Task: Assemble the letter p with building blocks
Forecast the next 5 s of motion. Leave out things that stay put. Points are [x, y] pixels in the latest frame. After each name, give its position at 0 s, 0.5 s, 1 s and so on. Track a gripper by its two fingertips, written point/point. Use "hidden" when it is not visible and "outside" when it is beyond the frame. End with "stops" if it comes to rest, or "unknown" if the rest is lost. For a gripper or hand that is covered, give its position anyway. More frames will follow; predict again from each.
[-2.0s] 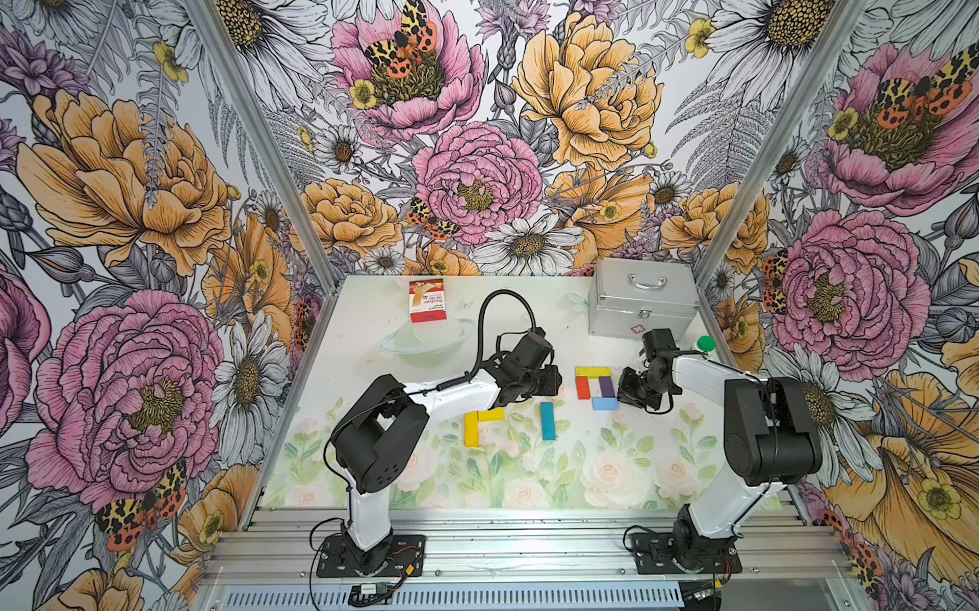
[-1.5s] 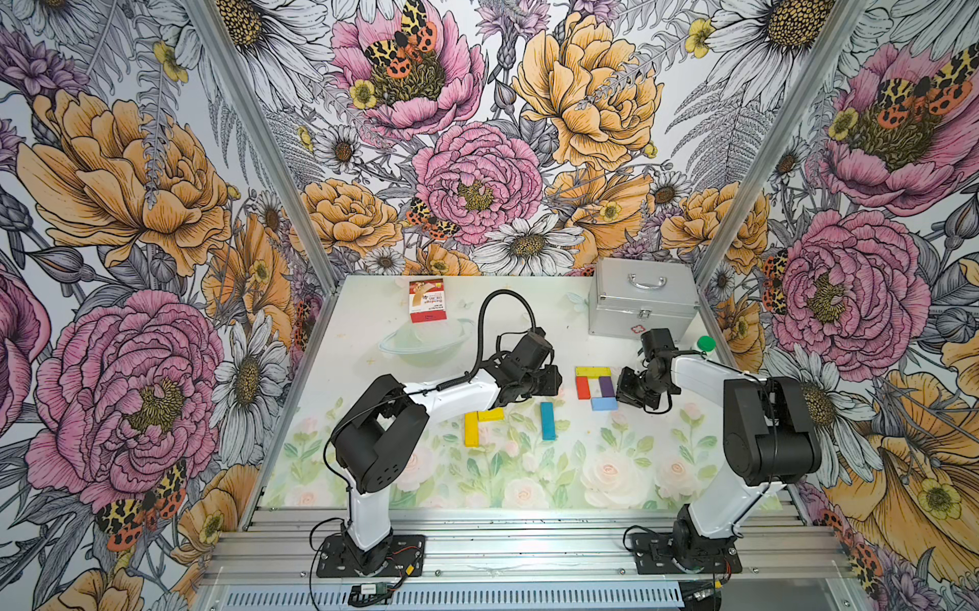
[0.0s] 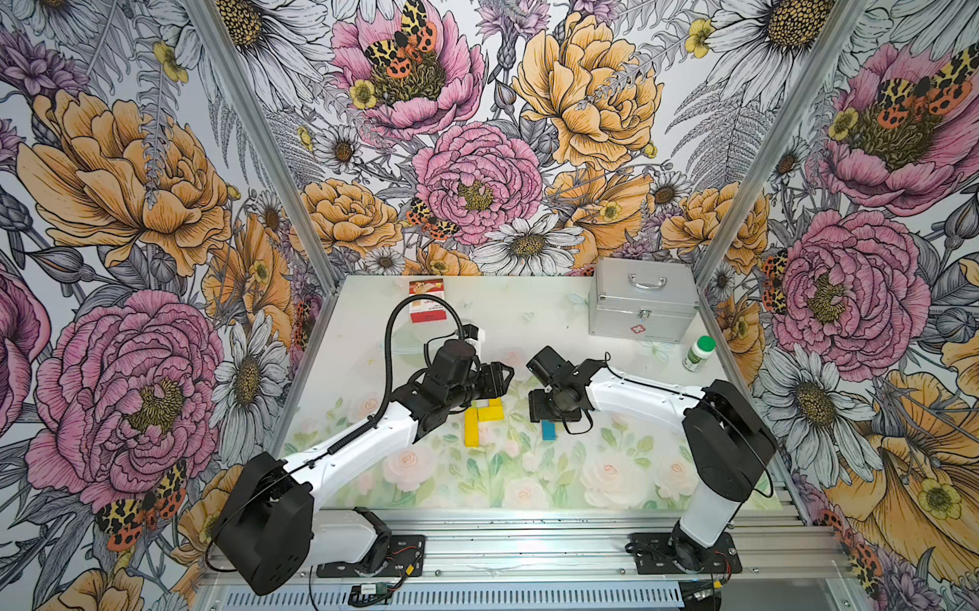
teal long block: [548, 420] [552, 420] [558, 420] [578, 419] stops
left gripper: [506, 390]/[514, 371] [511, 396]/[519, 380] [518, 402]/[525, 389] [554, 411]/[558, 400] [557, 412]/[562, 402] [559, 413]/[564, 402] [563, 415]/[568, 405] [566, 423]/[570, 413] [568, 438]/[569, 426] [573, 435]/[574, 425] [575, 435]/[577, 425]
right gripper: [531, 408]/[532, 420] [537, 410]/[539, 422] [545, 412]/[546, 424] [568, 409]/[569, 422] [572, 411]/[574, 423] [574, 411]/[576, 423] [576, 404]/[577, 417] [585, 406]/[585, 418] [598, 424]/[598, 435] [593, 429]/[593, 439] [592, 432]/[592, 443]

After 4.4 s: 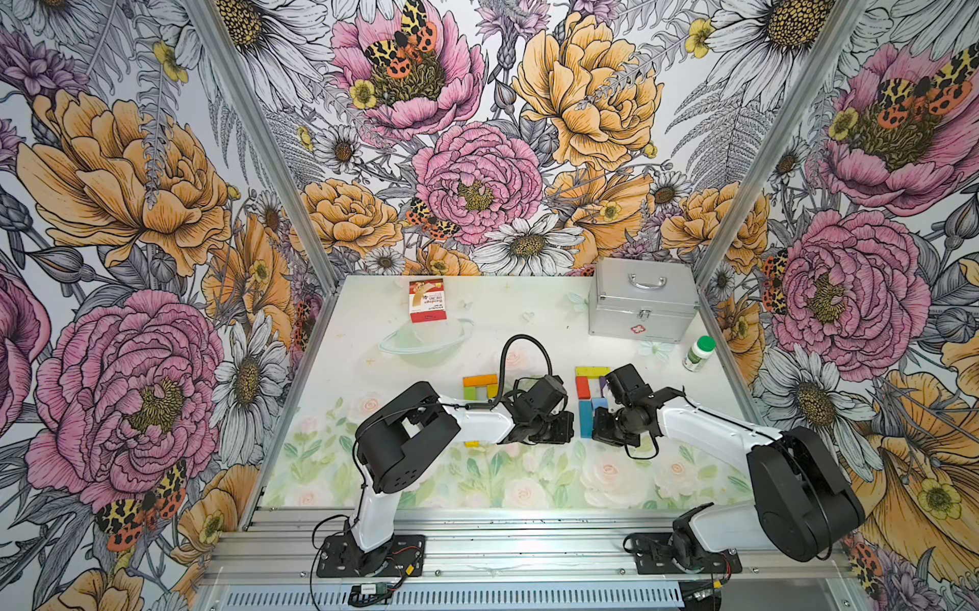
right gripper: [593, 428]/[593, 438] [592, 431]/[592, 442] [592, 432]/[592, 444] [591, 432]/[591, 443] [599, 429]/[598, 439] [619, 414]/[616, 424] [627, 410]/[624, 420] [617, 425]/[614, 434] [605, 433]/[601, 442] [600, 433]/[596, 442] [596, 433]/[592, 442]

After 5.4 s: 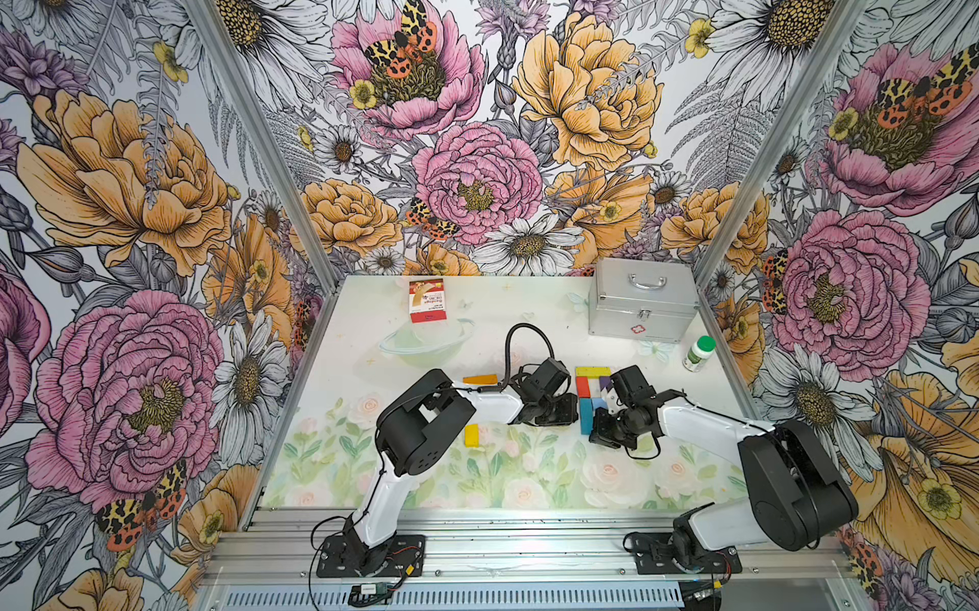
left gripper: [578, 419]/[578, 408] [578, 419]/[578, 408] [577, 419]/[577, 408] [577, 419]/[577, 408] [576, 418]/[576, 407] [574, 411]/[574, 400] [572, 397]/[572, 386] stops
right gripper: [592, 432]/[589, 441] [590, 431]/[587, 440] [590, 431]/[587, 440] [592, 431]/[589, 440] [605, 424]/[602, 433] [618, 414]/[615, 423] [612, 414]/[610, 423] [604, 406]/[601, 414] [601, 403]/[598, 411] [610, 406]/[607, 415] [613, 404]/[610, 413]

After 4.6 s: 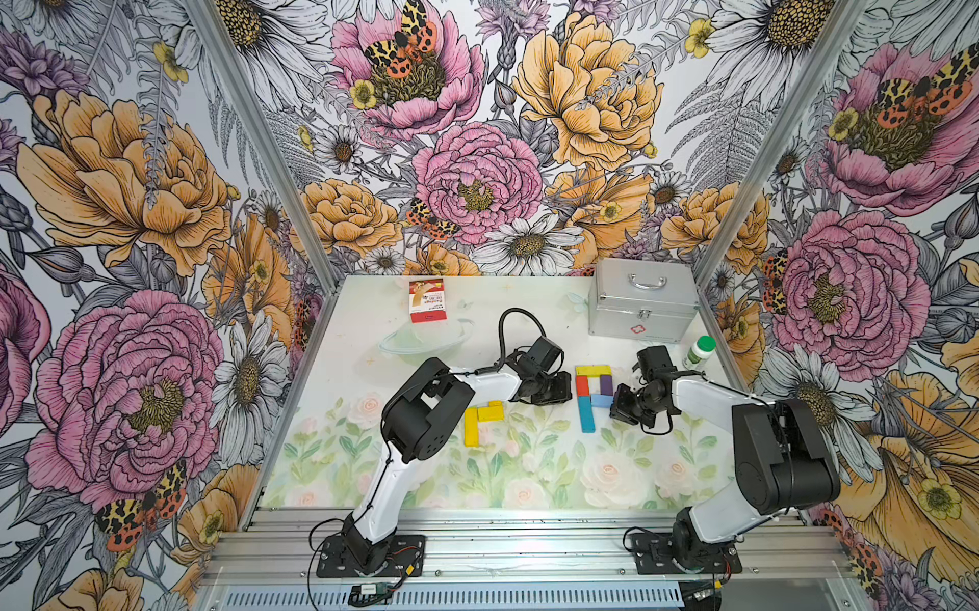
left gripper: [572, 397]/[572, 386] [572, 398]/[572, 388] [571, 399]/[571, 388] [571, 391]/[570, 380] [571, 373]/[569, 362] stops
right gripper: [612, 406]/[609, 415] [613, 404]/[610, 413] [615, 402]/[612, 412] [620, 386]/[617, 396] [623, 357]/[621, 366] [617, 358]/[615, 367] [612, 360]/[611, 369] [609, 360]/[608, 371] [609, 361]/[609, 371] stops

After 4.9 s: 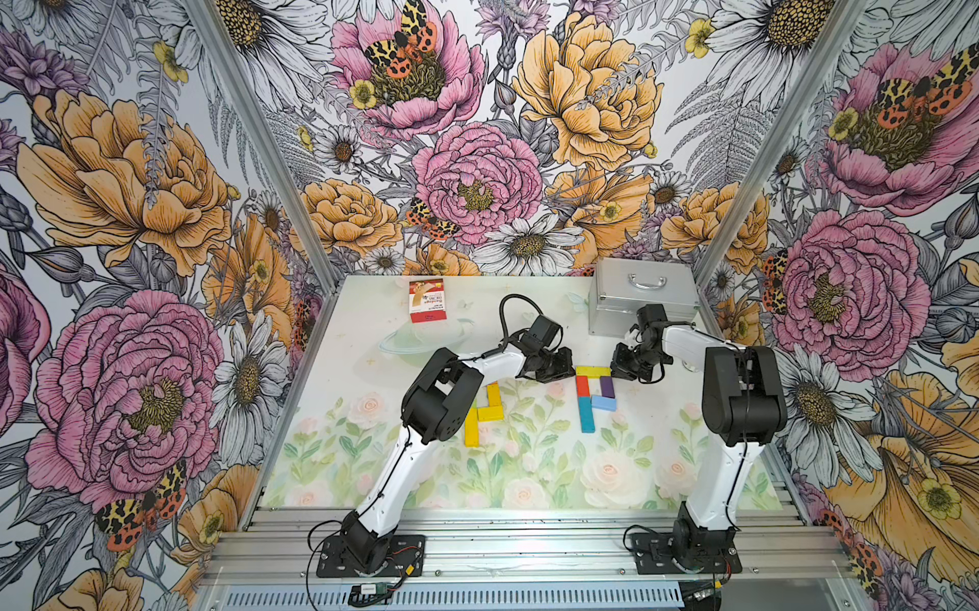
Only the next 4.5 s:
left gripper: [577, 374]/[574, 365] [557, 360]/[555, 350] [558, 360]/[557, 350] [556, 366]/[554, 355] [554, 370]/[552, 359] [553, 370]/[551, 359] [534, 371]/[535, 352] [454, 399]/[454, 364] [404, 396]/[393, 365] [413, 379]/[404, 348]
right gripper: [612, 365]/[612, 374] [627, 377]/[626, 386] [618, 408]/[616, 417] [615, 406]/[614, 416] [613, 404]/[611, 415] [613, 401]/[612, 412] [622, 367]/[620, 382] [641, 321]/[636, 342] [650, 370]/[644, 391] [635, 356]/[629, 382]

